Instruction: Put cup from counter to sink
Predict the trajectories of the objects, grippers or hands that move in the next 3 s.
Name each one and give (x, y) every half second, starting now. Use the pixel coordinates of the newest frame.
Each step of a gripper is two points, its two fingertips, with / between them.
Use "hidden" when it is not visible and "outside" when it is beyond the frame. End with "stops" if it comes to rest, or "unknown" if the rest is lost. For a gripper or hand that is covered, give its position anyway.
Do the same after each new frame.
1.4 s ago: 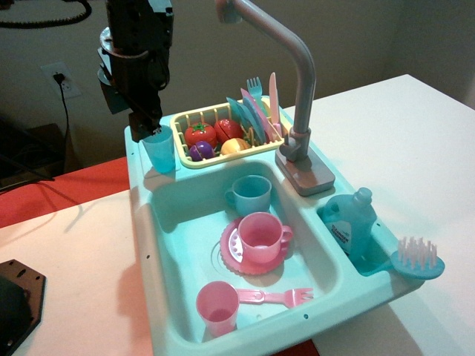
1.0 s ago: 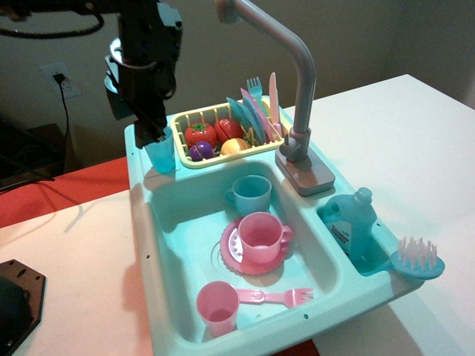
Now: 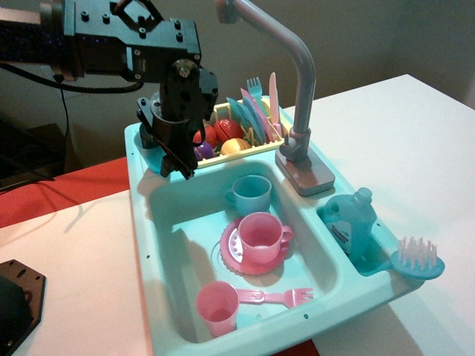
blue plastic tumbler: (154, 150) (154, 154) (171, 160) (181, 184) (189, 222) (182, 209) (170, 207)
black robot gripper: (164, 176)/(189, 177) (160, 174)/(188, 183) (176, 180)/(203, 197) (185, 204)/(215, 224) (190, 243)/(217, 264) (189, 229)/(214, 245) (178, 215)/(206, 225)

